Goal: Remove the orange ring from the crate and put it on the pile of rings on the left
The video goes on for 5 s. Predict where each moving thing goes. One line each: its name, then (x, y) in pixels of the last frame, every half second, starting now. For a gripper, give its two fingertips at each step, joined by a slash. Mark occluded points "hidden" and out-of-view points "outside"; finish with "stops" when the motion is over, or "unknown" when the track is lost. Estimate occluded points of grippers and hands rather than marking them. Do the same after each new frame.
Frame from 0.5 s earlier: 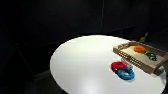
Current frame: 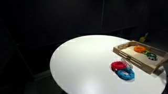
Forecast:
gripper: outside outside (167, 21)/(160, 24) (156, 31)/(149, 34) (155, 32)/(148, 35) (149, 36)/(142, 39) (143, 42)/(137, 44) (143, 45)/(136, 48) (142, 47)/(136, 50) (140, 48)/(134, 50) (137, 49)/(135, 51)

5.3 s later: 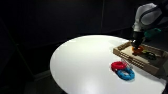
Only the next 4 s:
orange ring: (138, 49) (138, 45) (135, 44) (132, 47) (131, 50) (130, 54) (128, 57) (128, 58) (127, 58)
gripper: (136, 49)/(135, 50) (136, 46)/(135, 47) (134, 45)/(132, 45) (131, 47)/(130, 48) (130, 52)/(129, 53) (130, 54)/(128, 57) (135, 49)/(131, 54) (138, 45)/(133, 49) (143, 38)/(137, 41)

